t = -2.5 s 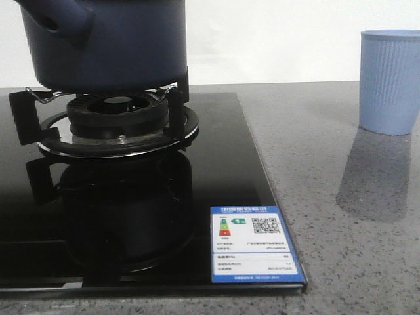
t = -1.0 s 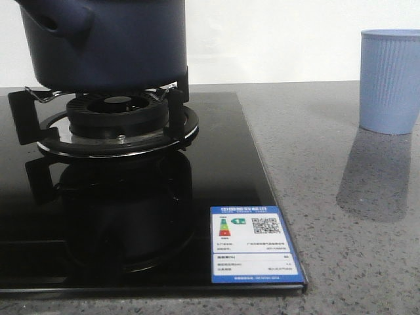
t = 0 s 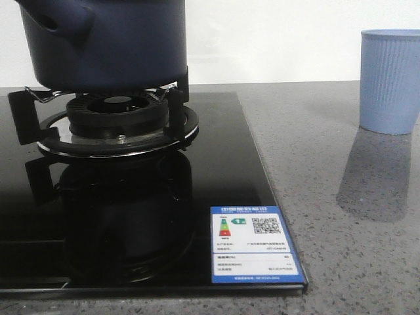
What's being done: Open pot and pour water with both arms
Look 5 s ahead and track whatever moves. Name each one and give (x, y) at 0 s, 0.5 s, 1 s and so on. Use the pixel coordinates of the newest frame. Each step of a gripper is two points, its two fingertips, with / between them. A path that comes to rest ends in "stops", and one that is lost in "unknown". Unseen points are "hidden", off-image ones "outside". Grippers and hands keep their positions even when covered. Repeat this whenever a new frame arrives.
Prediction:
light blue ribbed cup: (390, 81) (390, 81) (390, 81) (390, 81) (390, 81) (390, 81) (390, 81) (389, 78) (371, 54) (318, 0) hidden
right gripper: outside outside outside (390, 58)/(419, 53) (402, 79)/(419, 75) (376, 91)/(419, 84) (358, 91)/(417, 85) (355, 97)/(412, 90) (351, 88)/(408, 81) outside outside

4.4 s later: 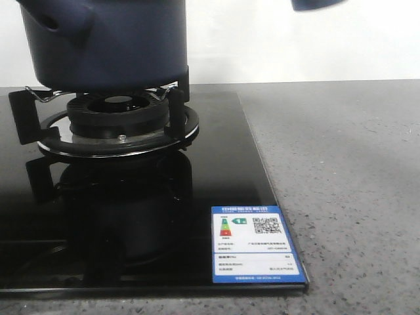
light blue ribbed cup: (318, 0) hidden hidden hidden hidden hidden hidden hidden hidden (399, 0) (395, 31)
right gripper: outside outside outside outside outside outside outside outside outside (371, 2)/(419, 0) (365, 43)/(414, 39)

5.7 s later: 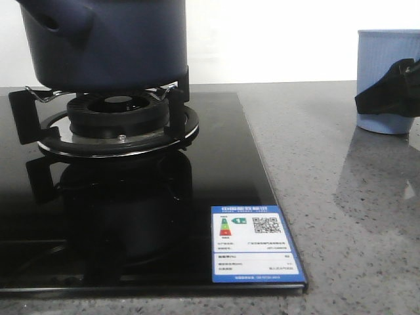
right gripper: (356, 105)/(406, 98) (357, 105)/(407, 98) (366, 109)/(410, 101) (381, 117)/(417, 108) outside outside outside outside outside outside outside

